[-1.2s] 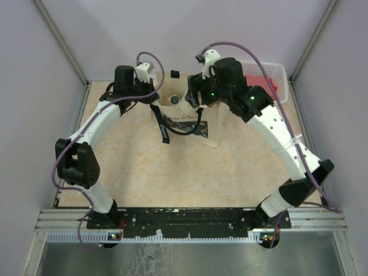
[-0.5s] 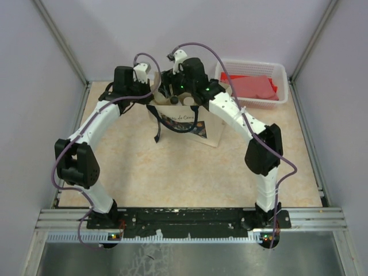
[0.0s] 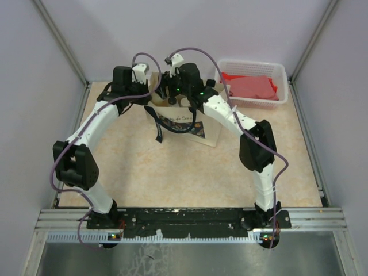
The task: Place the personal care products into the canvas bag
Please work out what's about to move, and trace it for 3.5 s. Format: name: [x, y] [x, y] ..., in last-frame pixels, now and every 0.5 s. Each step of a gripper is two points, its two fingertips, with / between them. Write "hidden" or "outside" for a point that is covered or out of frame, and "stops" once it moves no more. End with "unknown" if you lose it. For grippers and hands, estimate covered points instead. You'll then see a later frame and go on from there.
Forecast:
cream bottle: [158, 97] [158, 103] stops
robot's left gripper: [150, 98]/[151, 98] [149, 98]/[150, 98] [149, 98]/[149, 98] [148, 97]/[149, 97] [134, 85]/[152, 89] [113, 71]/[134, 73] [92, 81]/[113, 76] [91, 83]/[111, 78]
robot's right gripper: [156, 90]/[167, 84] [152, 99]/[163, 93] [152, 100]/[165, 92] [152, 95]/[169, 86] [190, 73]/[213, 66] [239, 83]/[262, 84] [261, 90]/[283, 94] [262, 91]/[284, 95]

